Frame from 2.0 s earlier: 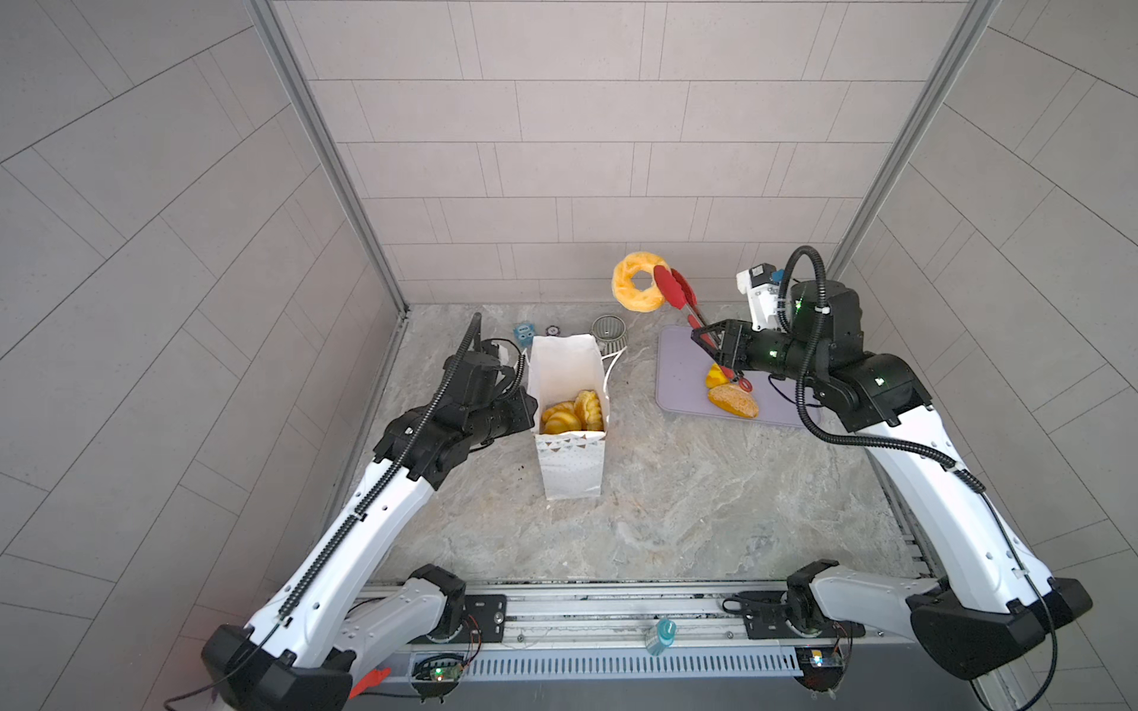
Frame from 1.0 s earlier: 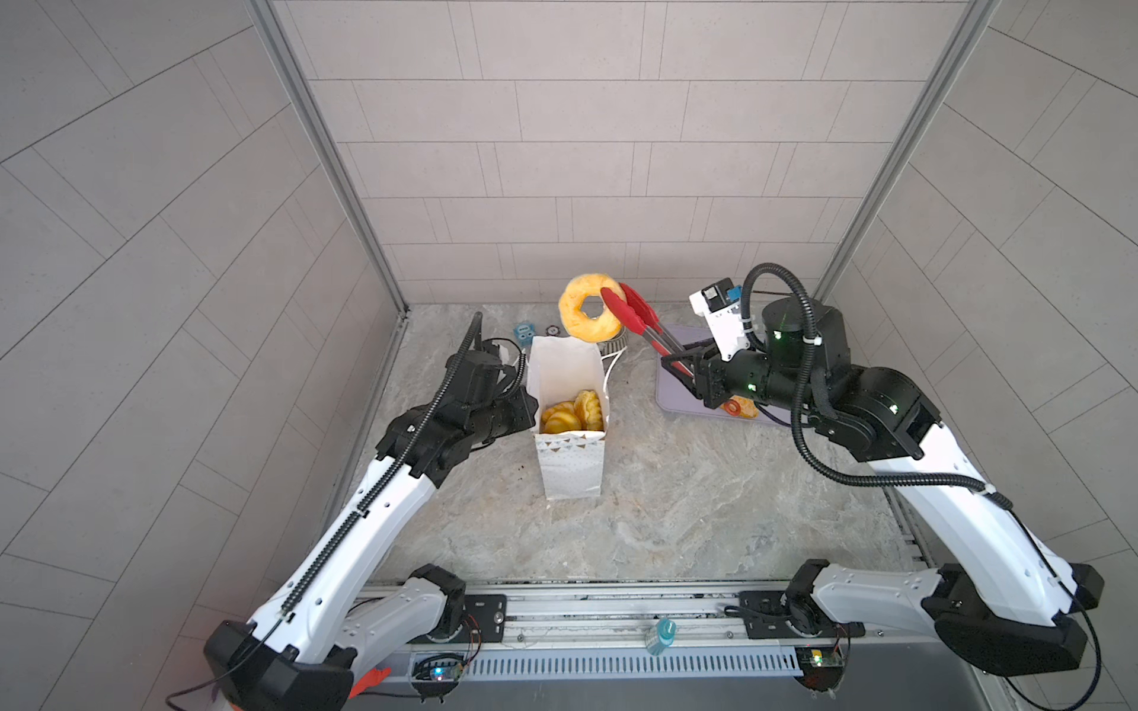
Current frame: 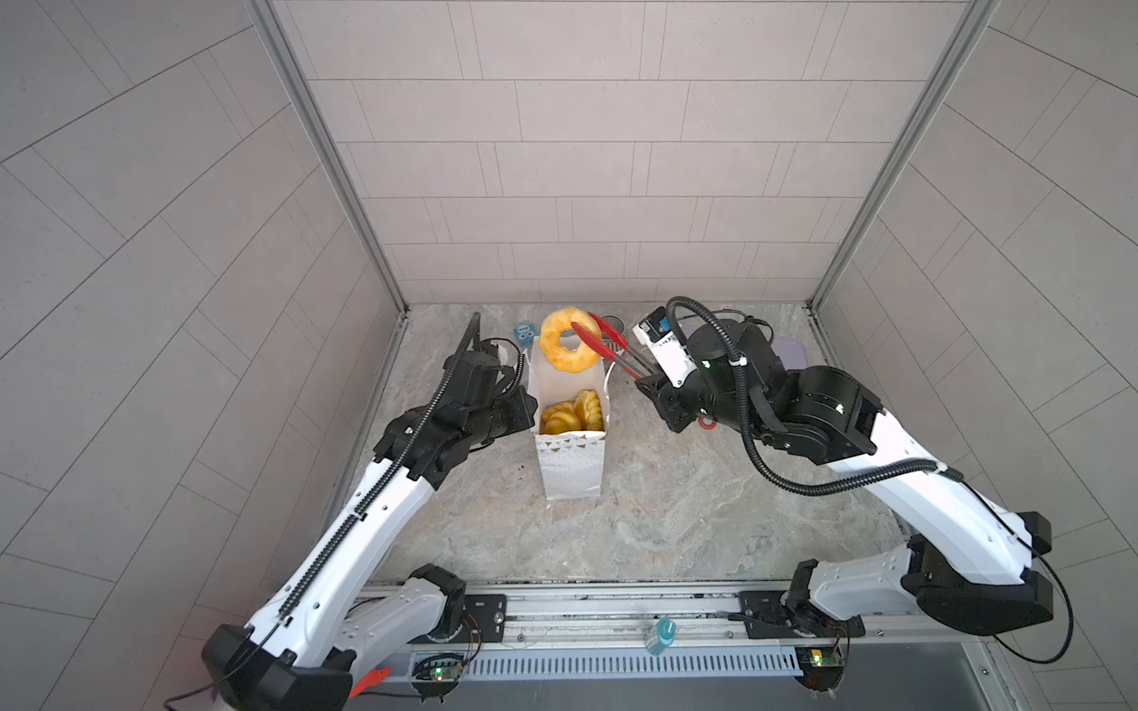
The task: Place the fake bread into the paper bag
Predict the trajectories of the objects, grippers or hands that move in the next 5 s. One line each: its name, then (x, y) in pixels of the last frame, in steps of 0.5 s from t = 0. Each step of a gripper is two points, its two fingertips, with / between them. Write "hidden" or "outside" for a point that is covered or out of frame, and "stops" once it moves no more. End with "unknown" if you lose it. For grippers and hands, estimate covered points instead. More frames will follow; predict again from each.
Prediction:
ring-shaped fake bagel: (571, 340) (573, 352) (572, 370) (567, 403) stops
red tongs: (633, 364) (629, 375) (632, 379) (638, 372) (664, 352) (735, 334) (771, 350) (767, 365) (763, 377) (750, 376) (731, 366)
right gripper: (635, 384)/(653, 373) (631, 393)/(647, 380) (629, 397)/(650, 382) (631, 395)/(660, 376) (658, 374)/(686, 359) (722, 348)/(751, 341) (756, 354)/(780, 351) (755, 367)/(776, 361) (752, 378)/(772, 370) (741, 379)/(759, 370) (722, 369)/(740, 361)

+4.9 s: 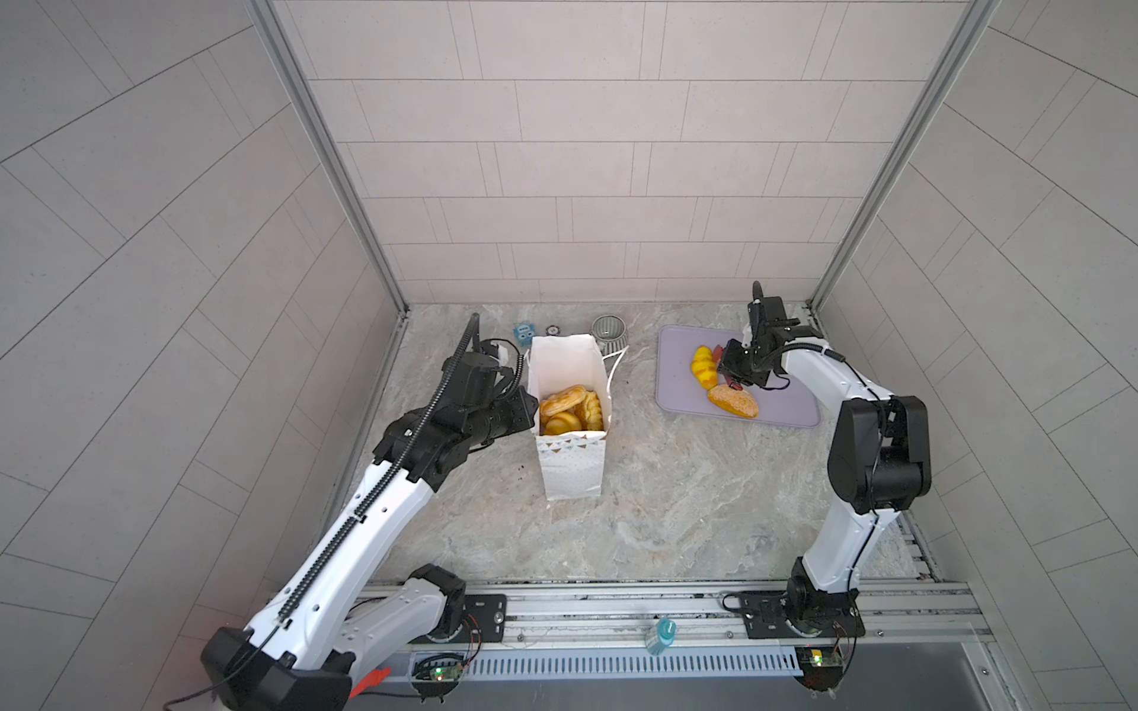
yellow fake croissant: (704, 366) (704, 368) (704, 368) (704, 368) (704, 368) (704, 368) (701, 368) (699, 358) (702, 338) (706, 309) (701, 289)
red tongs: (729, 368) (738, 357) (731, 359) (720, 366) (713, 370) (713, 371) (711, 371) (713, 366) (717, 353) (728, 333) (730, 322)
right gripper: (720, 371)/(738, 363) (729, 361)/(749, 354) (720, 364)/(742, 355) (706, 369)/(731, 362) (699, 373)/(724, 364) (699, 375)/(722, 366) (701, 375)/(718, 368) (705, 370)/(721, 363) (712, 358)/(728, 351) (724, 342)/(739, 335) (724, 331)/(741, 324)

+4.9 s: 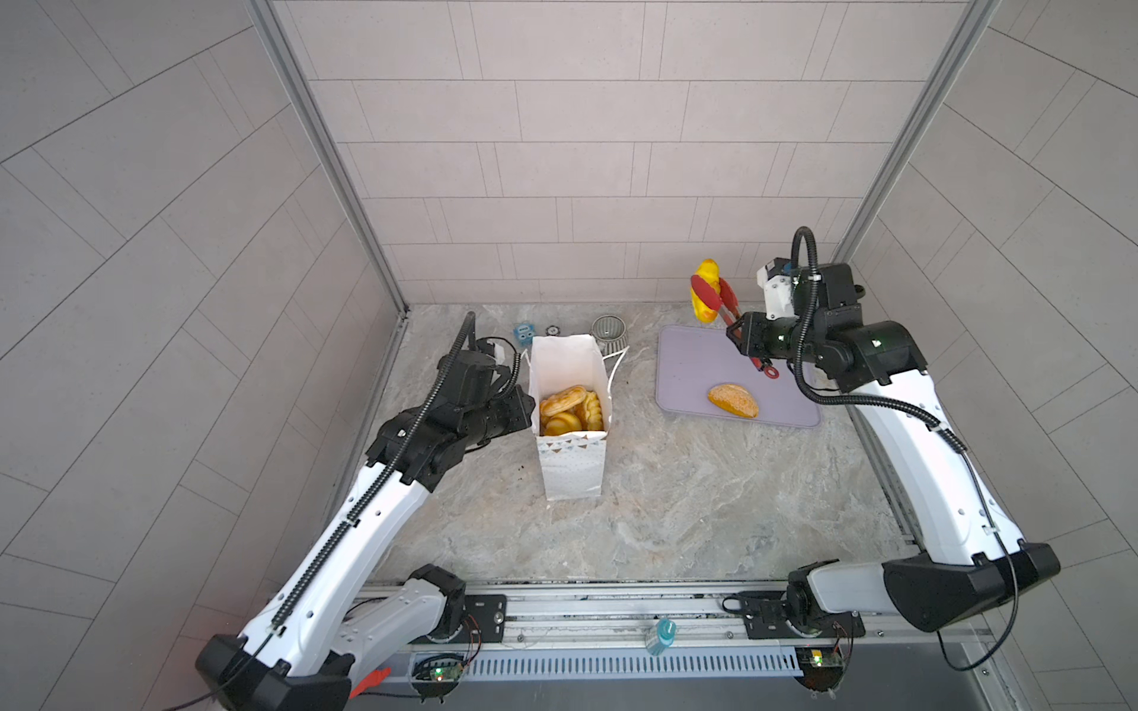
yellow fake croissant: (706, 292) (681, 277) (632, 280) (595, 301) (570, 334) (564, 354) (567, 372) (574, 384) (582, 392) (591, 402) (592, 402)
red tongs: (733, 324) (718, 316) (680, 324) (647, 344) (619, 371) (612, 389) (611, 402) (609, 408) (609, 399) (621, 376) (670, 333)
right gripper: (727, 332)/(743, 325) (713, 327)/(731, 320) (679, 339)/(697, 330) (647, 360)/(664, 351) (619, 386)/(635, 375) (611, 402)/(626, 391) (608, 413)/(622, 402) (604, 419)/(622, 406) (601, 413)/(625, 397) (610, 391)/(638, 375) (657, 349)/(687, 336)

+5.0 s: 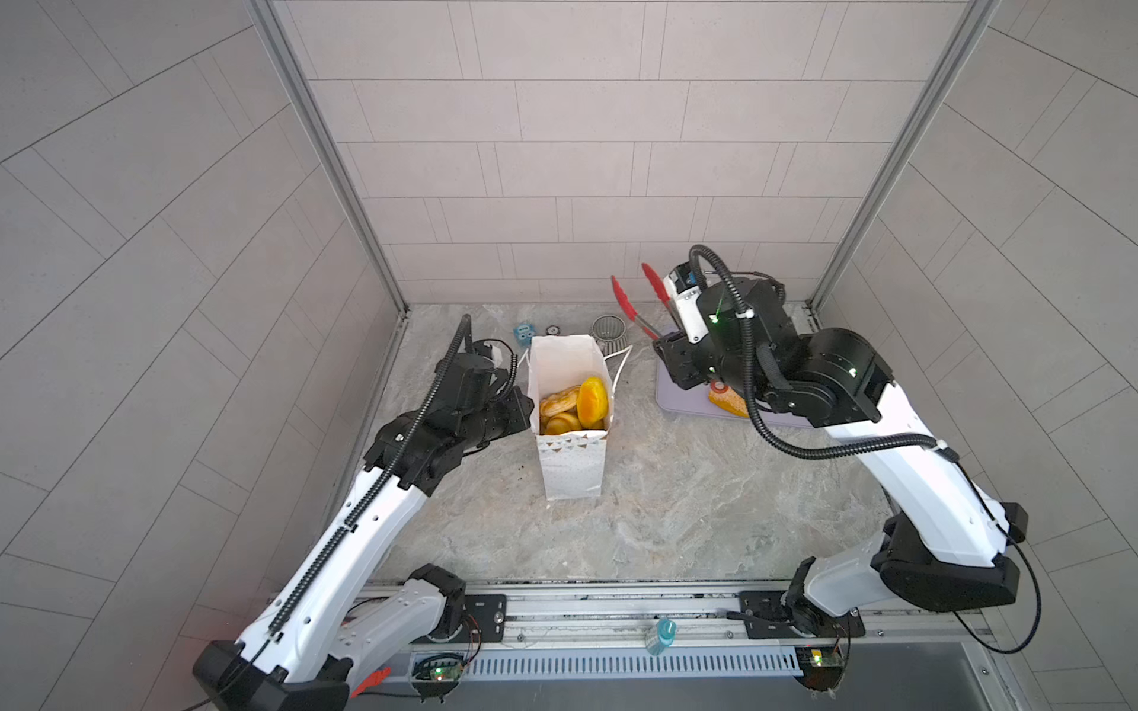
red tongs: (667, 331) (710, 369) (739, 401) (735, 420) (734, 418) (734, 405) (734, 395) (744, 395) (757, 399) (750, 403) (745, 407)
right gripper: (654, 347)/(685, 334) (699, 379)/(725, 368) (728, 406)/(751, 397) (723, 424)/(746, 415) (722, 421)/(745, 413) (722, 408)/(745, 399) (722, 399)/(745, 390) (731, 399)/(754, 391) (744, 404)/(767, 397) (739, 408)/(760, 400) (734, 411)/(753, 402)

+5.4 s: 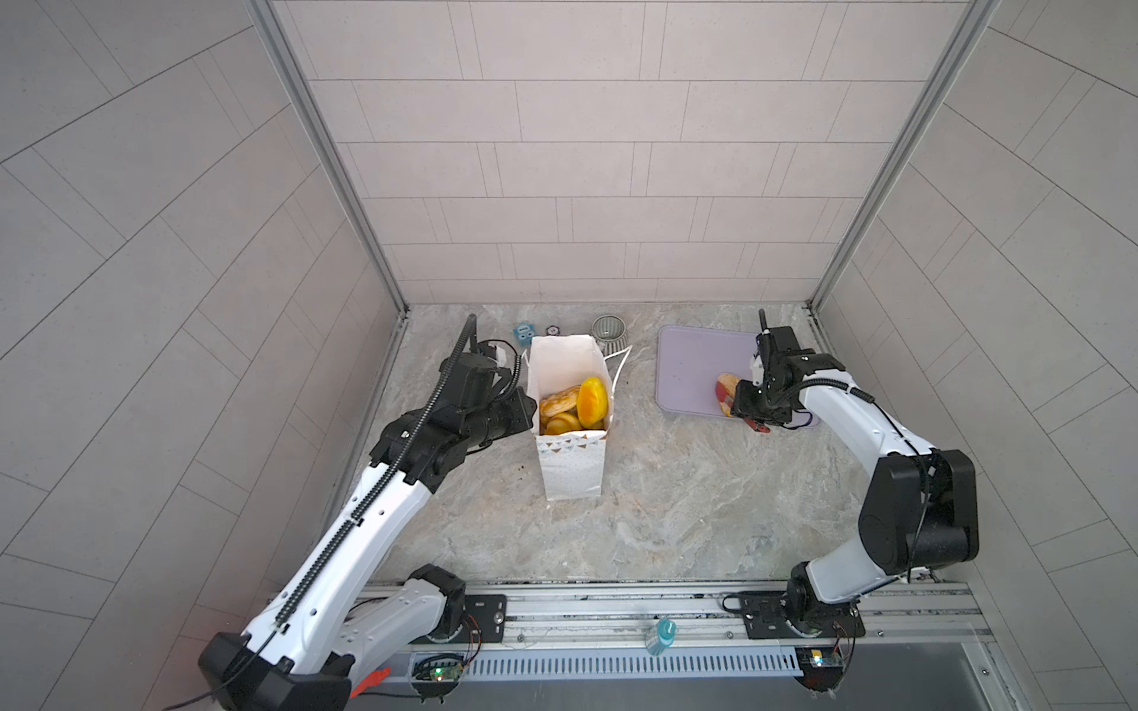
oval fake bread roll: (731, 395) (736, 372) (747, 343) (761, 311) (768, 288) (754, 276) (704, 282) (639, 299) (593, 320) (579, 344) (568, 363)
red tongs: (743, 407) (750, 389) (760, 368) (773, 345) (784, 328) (778, 324) (737, 332) (680, 349) (638, 368) (621, 387) (606, 402)
right gripper: (734, 411)/(750, 402) (742, 395)/(758, 386) (752, 375)/(768, 367) (765, 352)/(781, 345) (775, 336)/(792, 329) (768, 331)/(786, 324) (730, 342)/(748, 334) (677, 362)/(695, 353) (637, 382)/(655, 371) (617, 399)/(634, 388) (600, 412)/(616, 402)

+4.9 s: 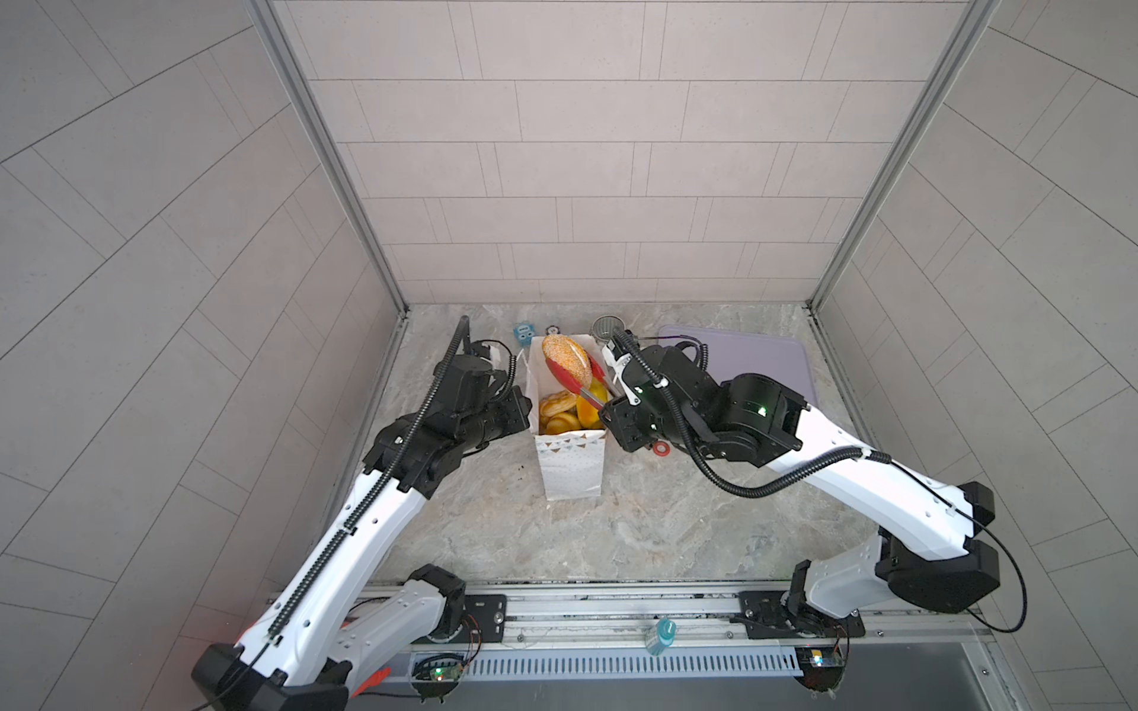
oval fake bread roll: (567, 363) (563, 380) (553, 407) stops
red tongs: (606, 402) (605, 400) (625, 388) (680, 367) (713, 369) (686, 396) (660, 413) (648, 431) (648, 446) (649, 462) (649, 471)
left gripper: (525, 396)/(528, 402) (525, 396)/(528, 402) (525, 396)/(528, 402) (525, 396)/(528, 402) (527, 393)/(533, 403) (508, 407)/(516, 419) (482, 428)/(491, 439) (473, 441)/(482, 451) (480, 437)/(489, 447) (484, 432)/(493, 443) (485, 430)/(496, 441)
right gripper: (601, 412)/(617, 402) (596, 412)/(617, 400) (615, 403)/(642, 389) (667, 380)/(695, 370) (699, 380)/(726, 371) (674, 405)/(697, 394) (649, 420)/(669, 409) (638, 436)/(658, 426) (639, 453)/(659, 442) (640, 467)/(664, 455) (640, 475)/(667, 460)

